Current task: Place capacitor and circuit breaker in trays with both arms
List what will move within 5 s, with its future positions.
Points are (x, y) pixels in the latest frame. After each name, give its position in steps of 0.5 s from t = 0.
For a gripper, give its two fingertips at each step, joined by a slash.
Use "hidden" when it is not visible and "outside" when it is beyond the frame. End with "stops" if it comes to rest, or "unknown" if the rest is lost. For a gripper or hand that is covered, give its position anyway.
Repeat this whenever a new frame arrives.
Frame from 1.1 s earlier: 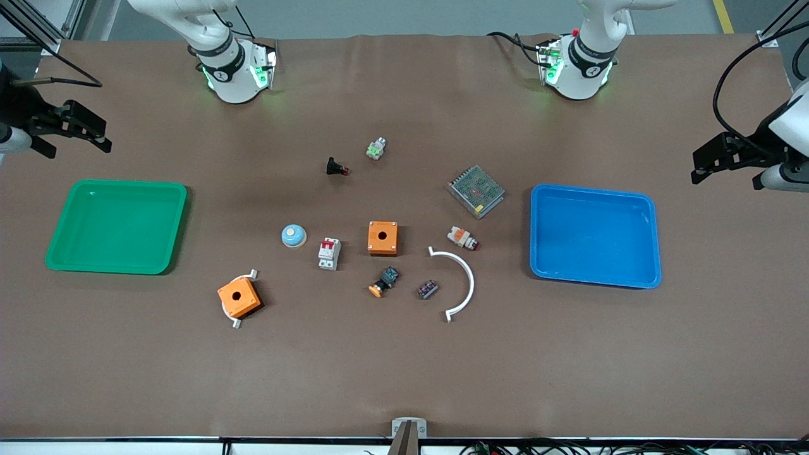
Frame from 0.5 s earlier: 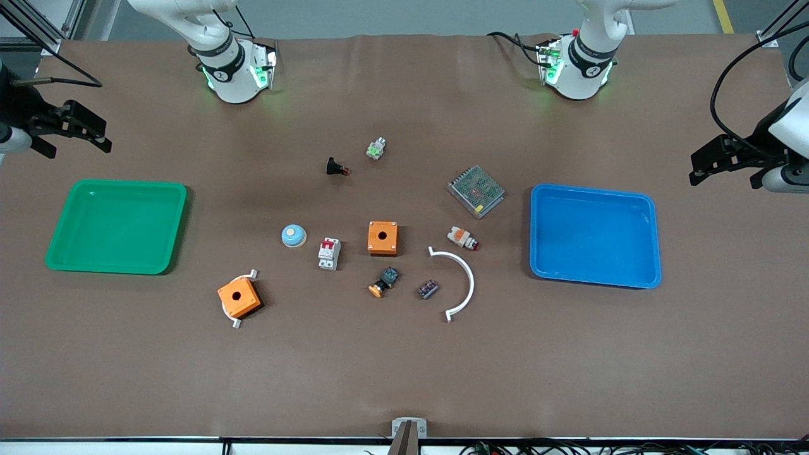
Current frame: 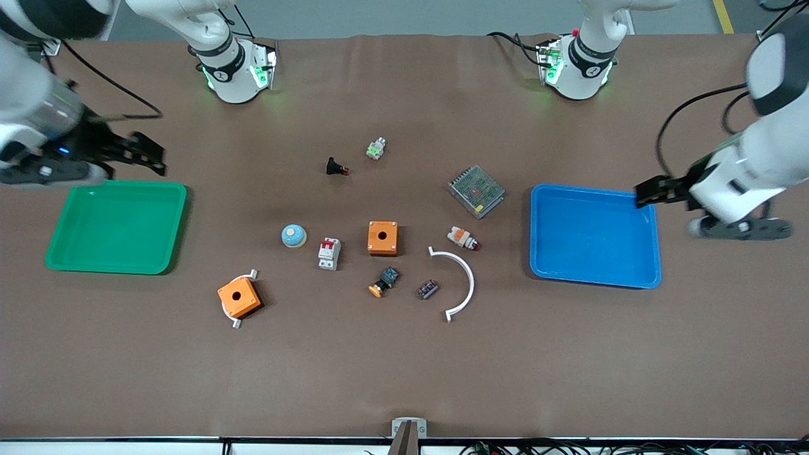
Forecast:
white and red circuit breaker: (329, 254) (329, 254) (329, 254) (329, 254) (329, 256) (288, 253) (203, 241) (154, 234) (141, 232) (127, 230) (128, 229)
small black capacitor: (429, 289) (429, 289) (429, 289) (429, 289) hidden hidden hidden hidden hidden (579, 250) (579, 250)
robot's left gripper: (640, 204)/(689, 206) (525, 237)/(567, 227) (452, 280)/(484, 261) (422, 303)/(448, 283) (412, 302)/(438, 285) (415, 301)/(430, 292) (447, 308)/(465, 299) (525, 286)/(544, 280) (565, 256)/(583, 255) (569, 263)/(600, 265) (607, 274)/(649, 276)
robot's right gripper: (114, 175)/(162, 171) (224, 214)/(266, 212) (292, 235)/(327, 234) (307, 247)/(339, 246) (317, 253)/(336, 253) (295, 254)/(310, 254) (186, 245)/(203, 242) (132, 237)/(147, 233) (118, 233)/(133, 228) (112, 233)/(126, 228) (119, 231)/(133, 225)

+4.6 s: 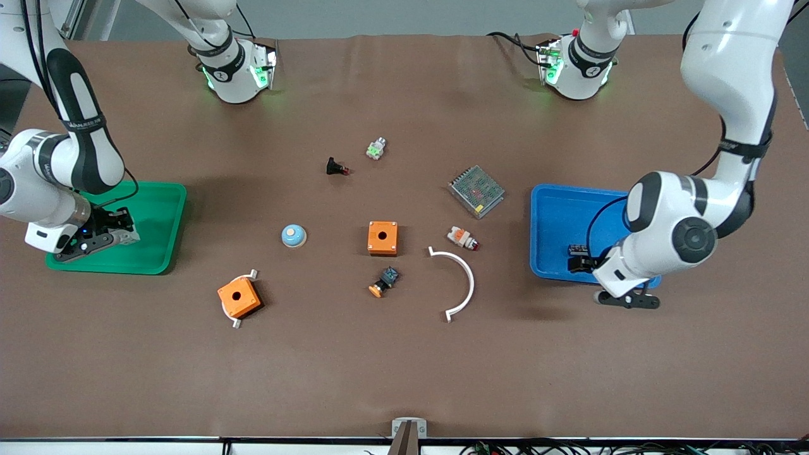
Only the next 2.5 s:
robot's left gripper: (574, 270)/(610, 274) (617, 272)/(661, 273) (661, 274)/(708, 271) (725, 242)/(778, 239) (725, 180)/(779, 180) (734, 189)/(793, 186)
robot's right gripper: (114, 233)/(128, 227) (120, 230)/(134, 225) (111, 235)/(140, 223) (97, 225)/(134, 215) (119, 197)/(163, 194) (82, 176)/(131, 173)

